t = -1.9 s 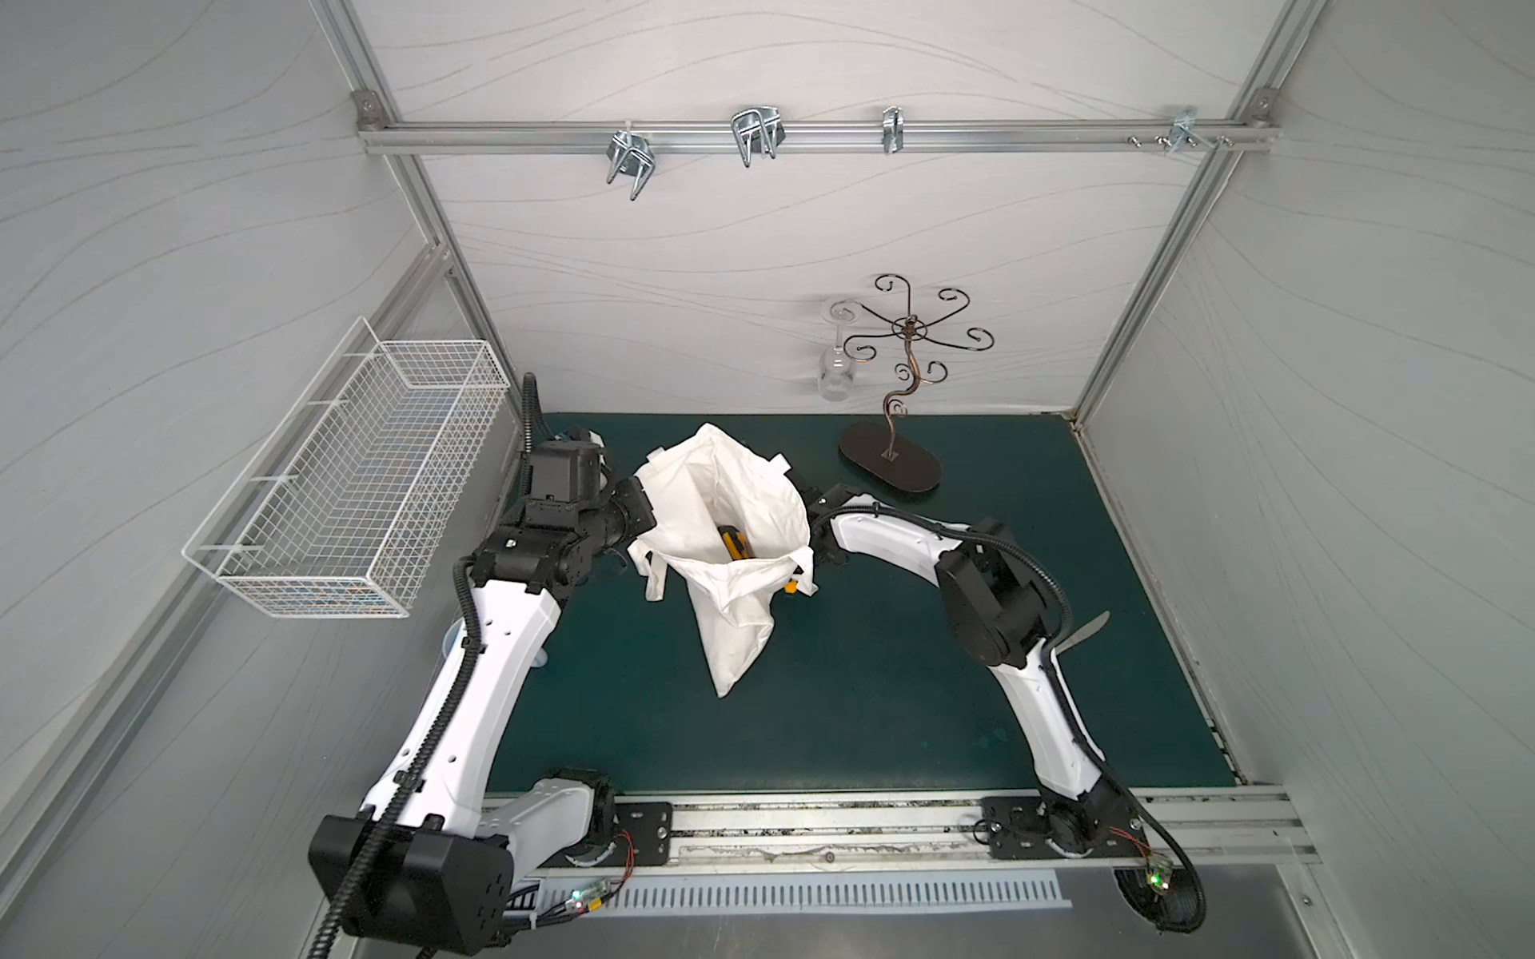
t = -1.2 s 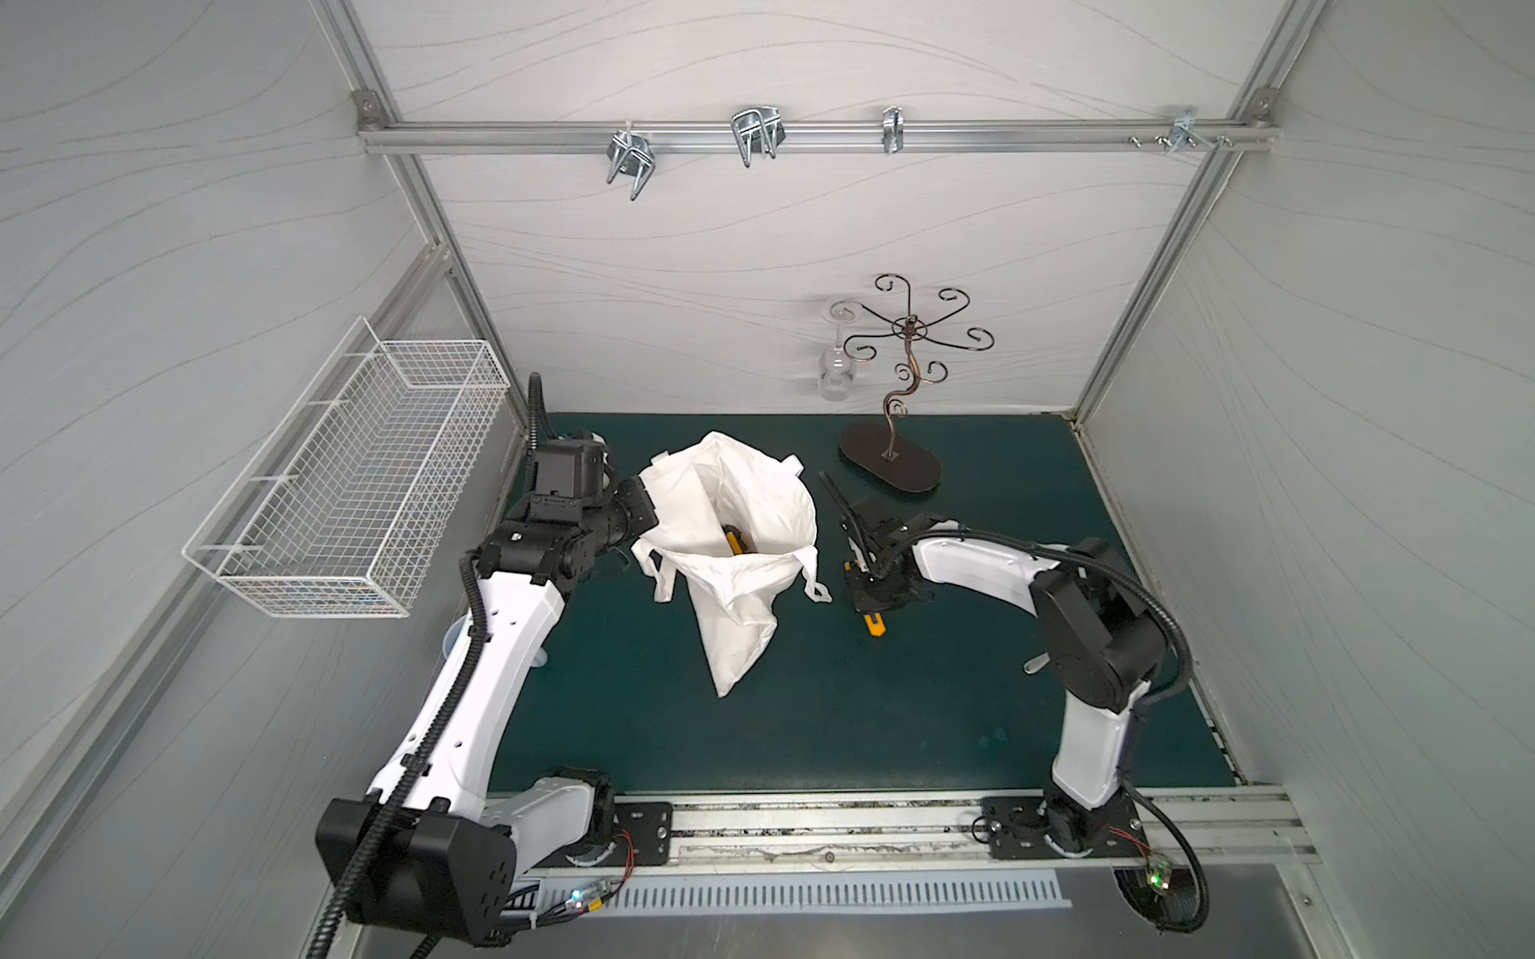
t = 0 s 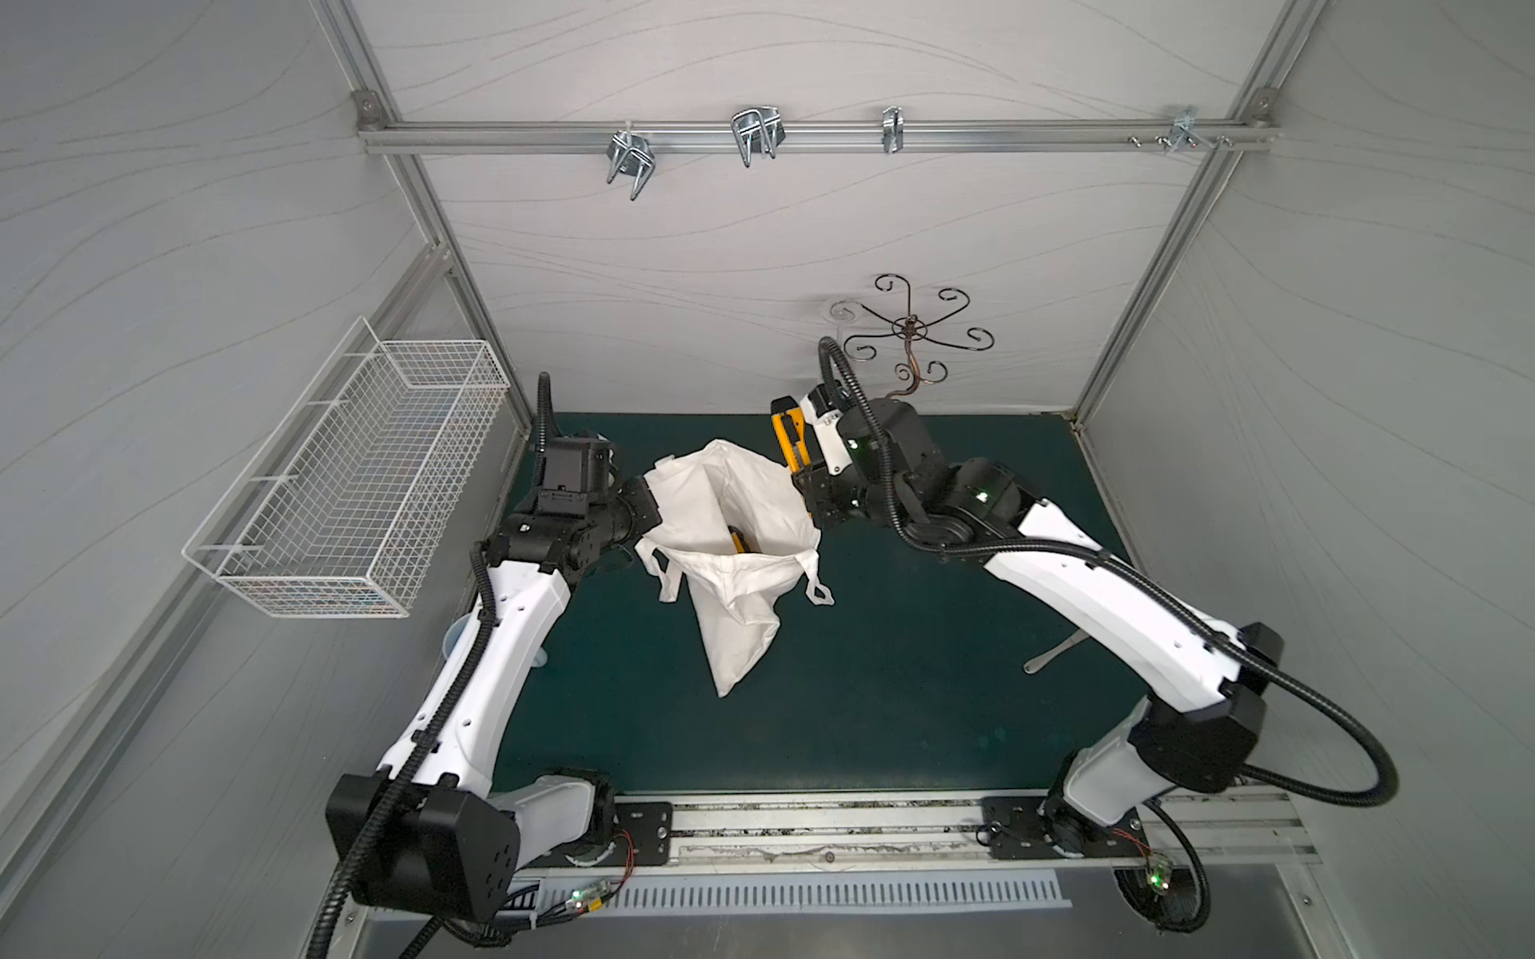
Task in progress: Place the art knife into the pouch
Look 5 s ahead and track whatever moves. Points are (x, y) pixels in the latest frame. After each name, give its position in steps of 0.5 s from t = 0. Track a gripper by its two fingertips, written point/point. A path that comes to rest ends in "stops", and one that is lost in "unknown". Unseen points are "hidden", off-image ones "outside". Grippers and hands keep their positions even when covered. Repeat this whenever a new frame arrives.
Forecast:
white cloth pouch: (732, 556) (733, 557) (733, 558) (757, 557) (795, 555) (813, 549) (815, 539) stops
orange and black art knife: (794, 444) (766, 486) (738, 529) hidden hidden hidden hidden hidden hidden hidden hidden
left gripper: (660, 508)/(660, 518) (660, 508)/(660, 518) (660, 508)/(660, 518) (674, 499)/(674, 508) (698, 483)/(698, 491) (712, 458)/(712, 465) (688, 429)/(692, 446) (664, 412)/(671, 432) (671, 475)/(688, 475) (676, 493)/(699, 489) (674, 503)/(698, 500)
right gripper: (794, 477)/(808, 472) (791, 475)/(806, 478) (788, 473)/(804, 484) (818, 480)/(830, 492) (869, 493)/(875, 502) (883, 503)/(885, 511) (895, 500)/(897, 507) (905, 499)/(907, 506) stops

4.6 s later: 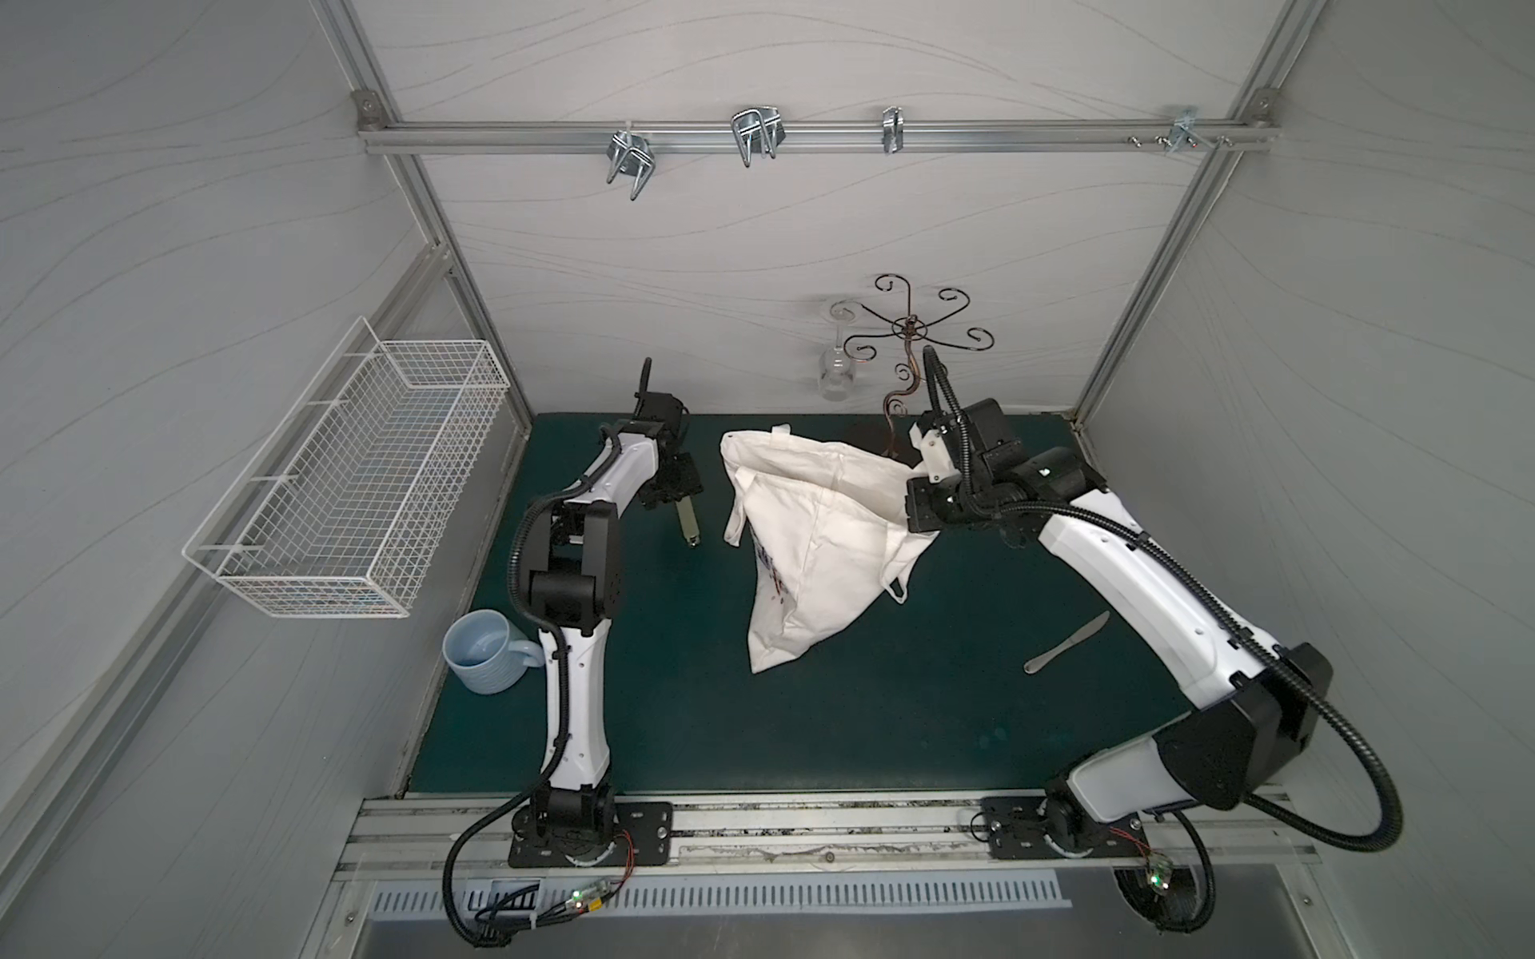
pale green art knife: (686, 511) (682, 511) (680, 516) (675, 510) (671, 438) (732, 362) (793, 386) (811, 403) hidden hidden hidden
left gripper: (676, 494)/(700, 489) (673, 506)/(697, 503) (673, 515)/(692, 513) (670, 508)/(684, 507) (667, 445)/(681, 444) (729, 400)/(743, 403) (788, 424)/(802, 426) (800, 439)/(815, 444) (772, 426)/(789, 445) (695, 450)/(708, 472) (669, 529)/(686, 539)

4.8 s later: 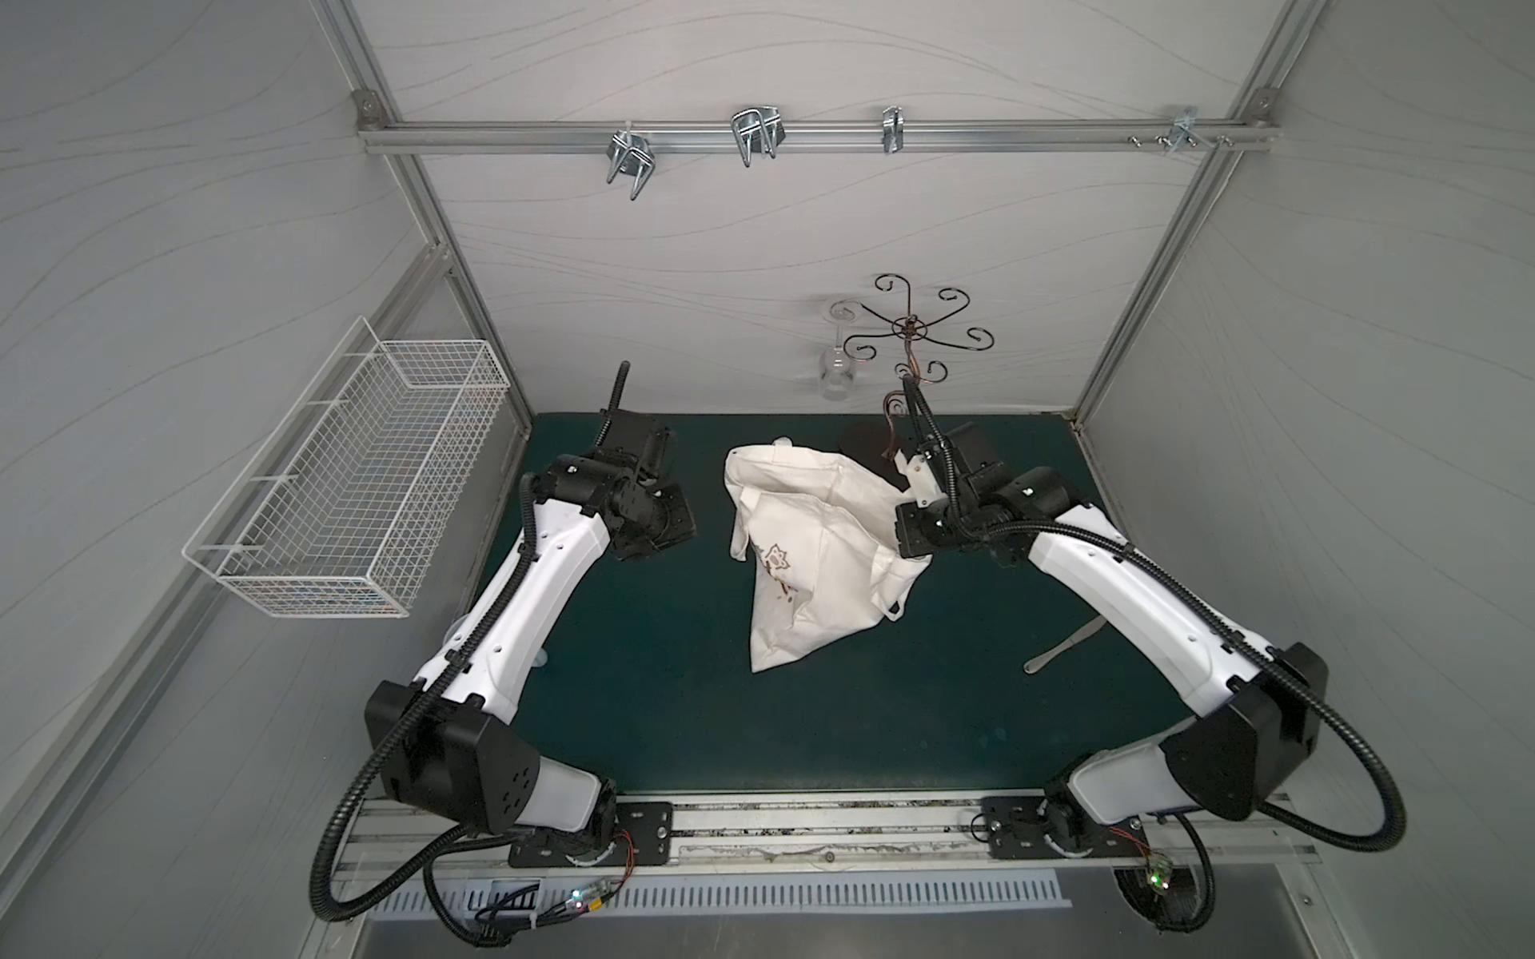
left gripper: (679, 513)/(693, 530) (655, 554)/(676, 554) (717, 535)/(730, 546) (782, 517)/(787, 537) (837, 502)/(842, 524) (825, 497)/(830, 518) (813, 491)/(818, 513) (799, 492)/(804, 514) (780, 522)/(784, 543) (776, 548)/(780, 565) (801, 550)/(806, 560)
right gripper: (897, 525)/(899, 532) (890, 503)/(890, 523) (909, 478)/(909, 501) (925, 459)/(925, 485) (925, 464)/(927, 490) (899, 471)/(909, 496) (873, 479)/(892, 501) (845, 486)/(871, 505) (816, 491)/(838, 502) (795, 491)/(809, 497) (793, 498)/(802, 502)

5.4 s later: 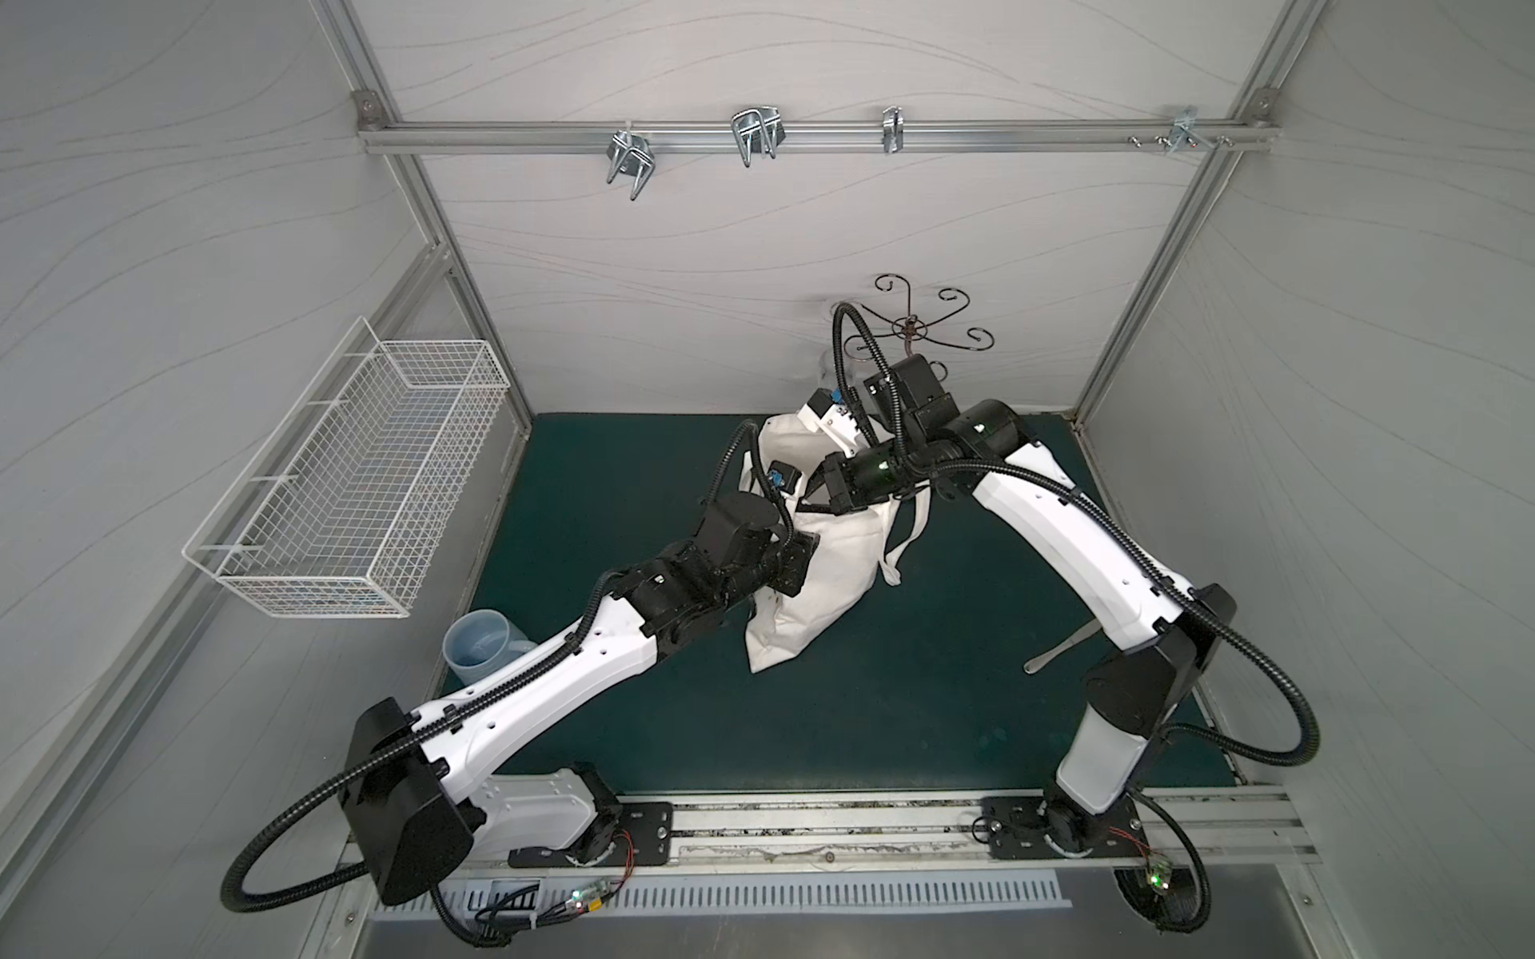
white cloth pouch: (820, 530) (822, 535) (823, 549) (823, 566) (811, 579) (800, 564) (790, 536) (796, 545) (819, 558) (816, 559) (805, 560)
left gripper: (813, 535)/(815, 544) (799, 547)/(801, 557) (786, 571)/(788, 581) (774, 600)/(776, 610) (757, 615)/(759, 624) (738, 576)/(741, 586) (720, 512)/(722, 522) (719, 522)/(720, 530) (739, 533)/(739, 540) stops
right gripper: (799, 503)/(806, 508) (817, 455)/(824, 462) (835, 445)/(842, 452) (854, 454)/(861, 461) (867, 469)/(874, 477) (878, 489)/(885, 497) (888, 510)/(896, 520) (893, 495)/(906, 516) (946, 491)/(954, 519) (945, 543)/(948, 568) (916, 543)/(921, 574)

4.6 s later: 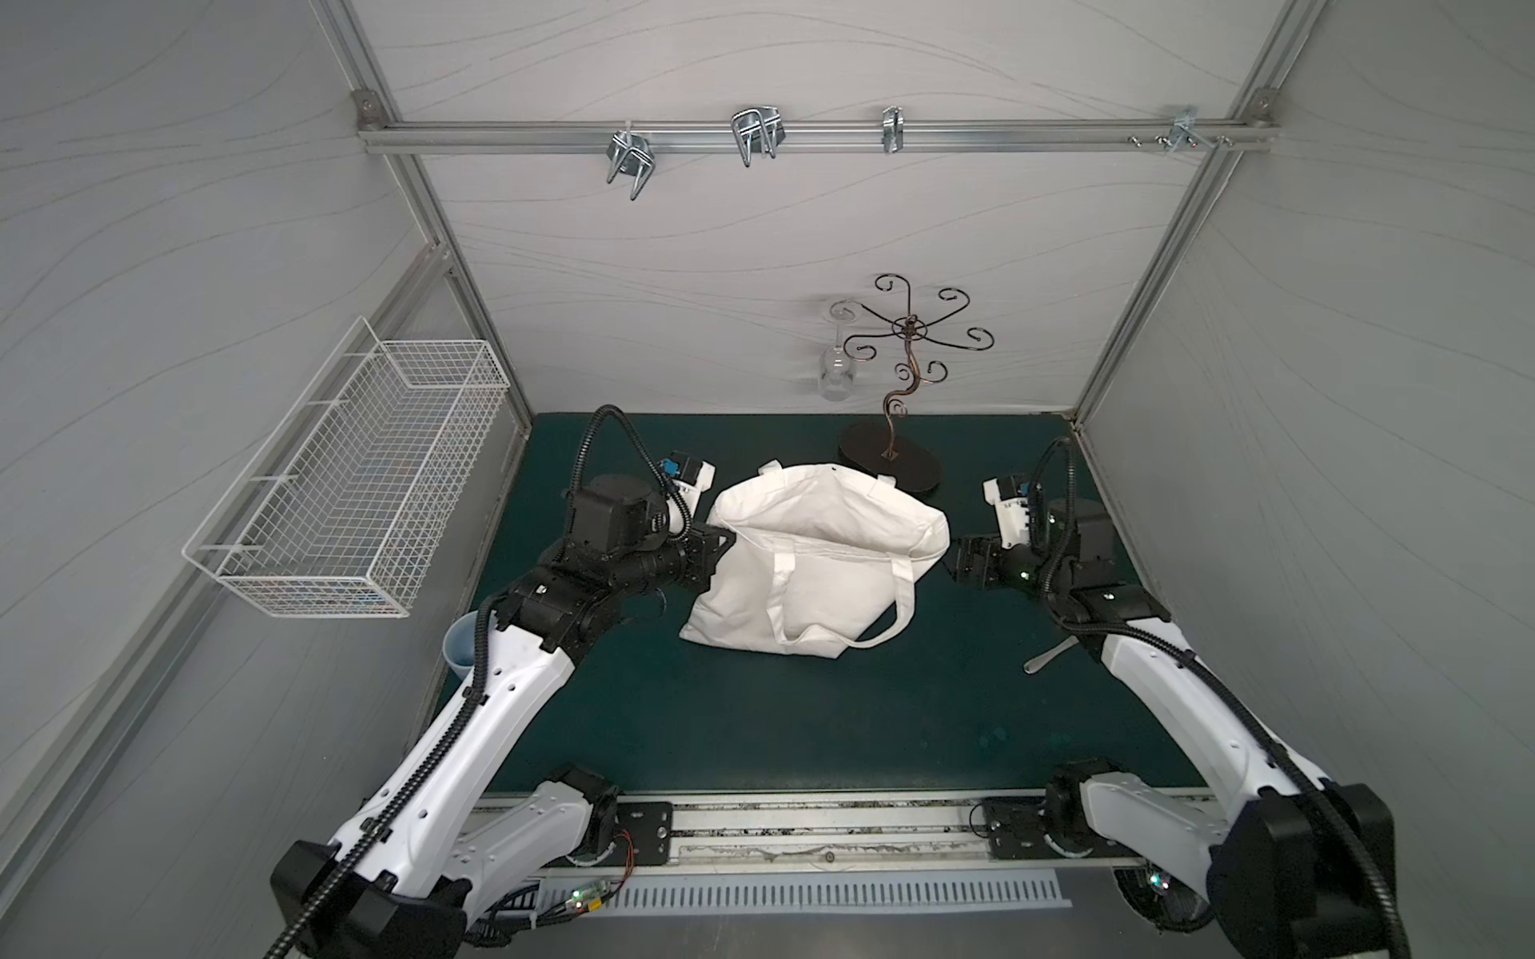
white cloth pouch: (815, 559) (803, 560) (793, 567) (789, 569) (784, 565) (773, 565) (766, 569) (771, 548) (793, 549) (820, 557) (814, 545)
left gripper: (734, 535)/(734, 542) (730, 531)/(730, 538) (726, 528)/(726, 536) (723, 525)/(723, 532) (720, 519)/(720, 527) (725, 518)/(725, 525) (725, 518)/(725, 525) (722, 503)/(722, 510) (731, 496)/(731, 503) stops
right gripper: (943, 549)/(945, 573) (912, 542)/(918, 575) (881, 552)/(886, 580) (898, 558)/(887, 588) (902, 581)/(887, 612) (847, 580)/(837, 605) (786, 582)/(782, 596) (806, 540)/(805, 549) (858, 523)/(858, 535) (910, 517)/(910, 533) (906, 502)/(909, 517)

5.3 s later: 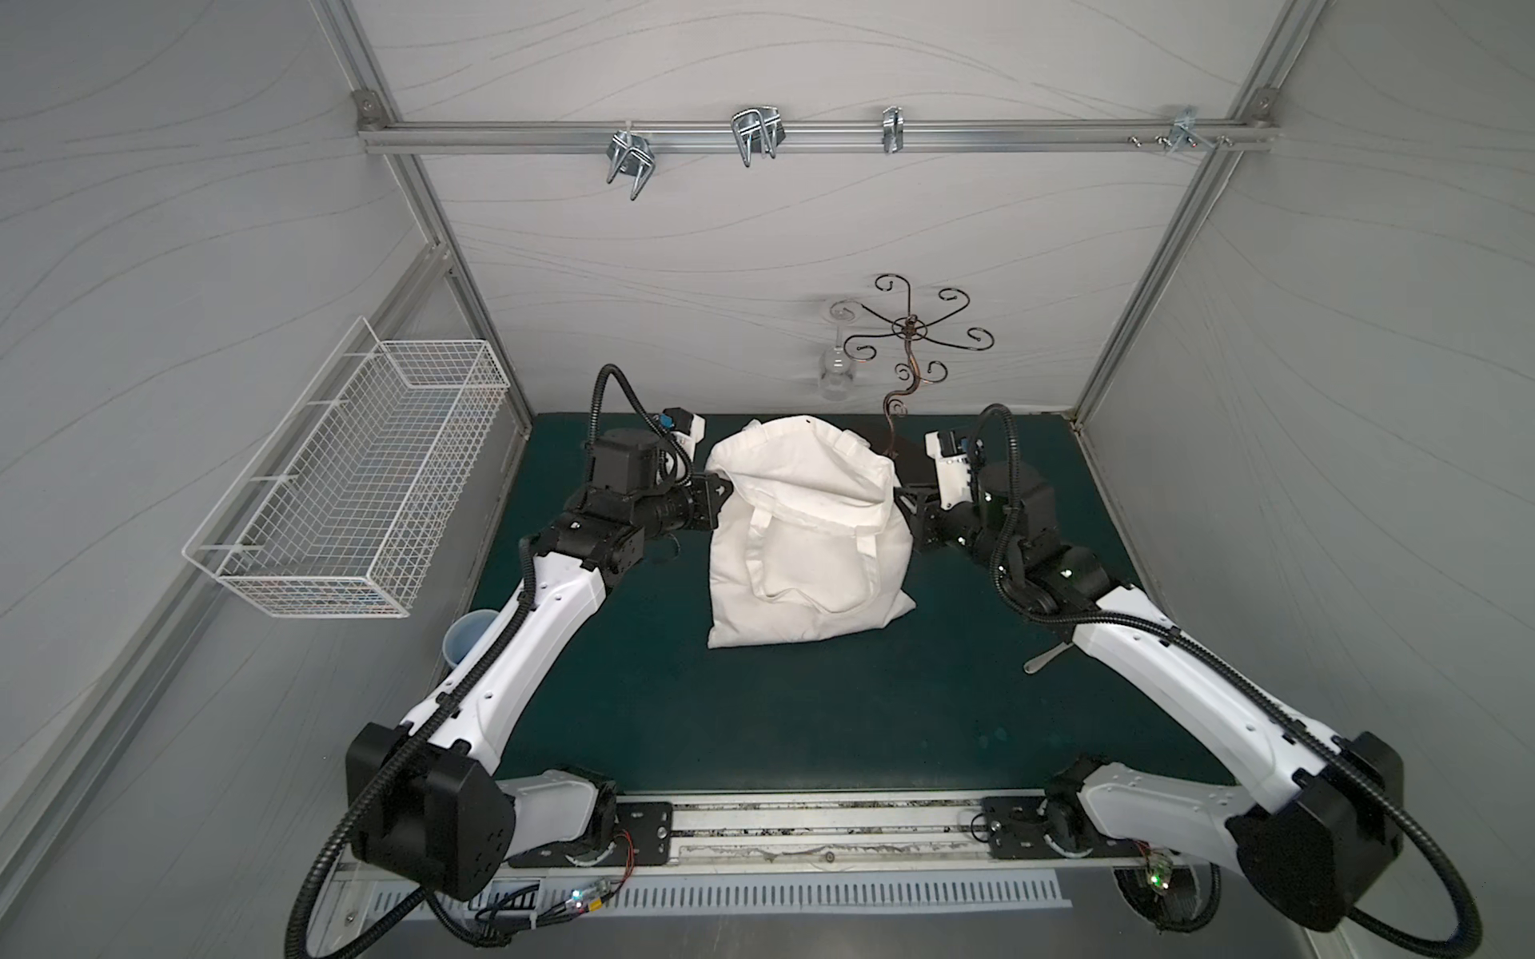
right gripper: (895, 491)/(899, 506) (856, 470)/(861, 482) (854, 472)/(863, 487) (839, 498)/(852, 510) (837, 493)/(847, 503) (859, 476)/(865, 487) (923, 453)/(928, 465) (935, 446)/(938, 470) (979, 458)/(983, 480) (908, 487)/(915, 498) (878, 477)/(885, 487)

